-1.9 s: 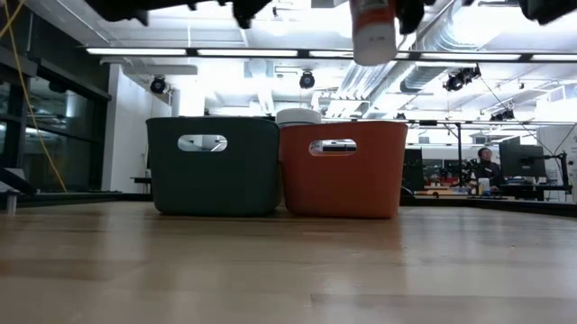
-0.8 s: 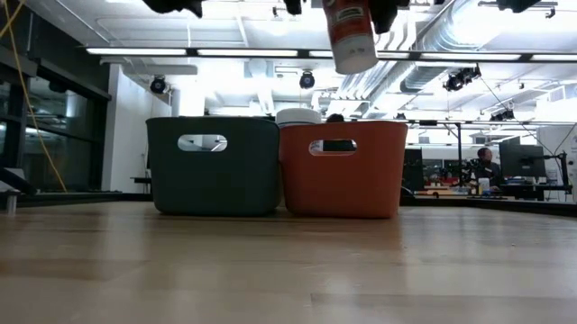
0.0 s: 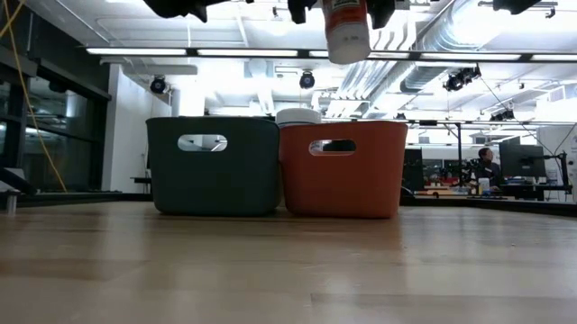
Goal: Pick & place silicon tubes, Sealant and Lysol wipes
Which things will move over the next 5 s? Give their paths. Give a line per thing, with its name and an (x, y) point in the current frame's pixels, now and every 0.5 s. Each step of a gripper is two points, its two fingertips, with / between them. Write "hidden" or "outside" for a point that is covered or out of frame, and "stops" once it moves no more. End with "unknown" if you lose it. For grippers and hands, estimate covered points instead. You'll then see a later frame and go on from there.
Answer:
red and white sealant tube: (345, 10) (344, 14) (336, 24) (333, 23) (333, 26) (333, 30) (329, 41) (301, 41) (240, 59) (215, 88) (212, 115)
robot's left gripper: outside outside outside outside outside outside outside outside (257, 44)/(265, 32) (232, 90)/(243, 83) (225, 123)/(239, 120)
robot's right gripper: outside outside outside outside outside outside (308, 0)/(316, 29) (365, 60)/(375, 77) (405, 101)/(425, 116) (411, 101)/(429, 117) (416, 89)/(433, 108)

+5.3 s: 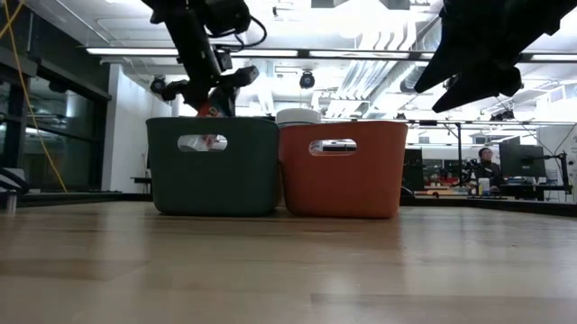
red and white sealant tube: (206, 126) (203, 145) (199, 167) stops
robot's left gripper: (218, 127)/(232, 125) (215, 145)/(230, 144) (208, 151)/(240, 148) (199, 135)/(213, 136) (172, 114)/(172, 114) (160, 73)/(160, 73) (157, 66)/(157, 66) (162, 76)/(162, 76) (163, 99)/(163, 99) (162, 100)/(162, 100) (162, 94)/(162, 94)
robot's right gripper: (416, 88)/(433, 107) (416, 88)/(432, 106) (416, 88)/(433, 107) (420, 81)/(433, 97) (448, 50)/(454, 67) (469, 20)/(472, 43) (471, 1)/(460, 35) (455, 26)/(446, 51) (434, 61)/(430, 82) (425, 70)/(424, 89) (426, 69)/(426, 87)

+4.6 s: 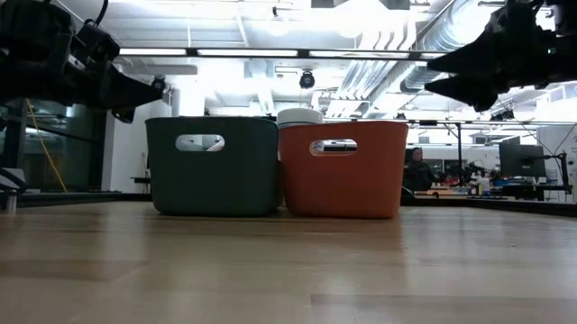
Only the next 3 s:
robot's left gripper: (162, 100)/(162, 100) (162, 94)/(162, 94) (156, 96)/(156, 96) (149, 114)/(149, 114) stops
robot's right gripper: (425, 66)/(424, 86) (427, 64)/(427, 83) (433, 84)/(432, 99) (441, 115)/(437, 124) stops

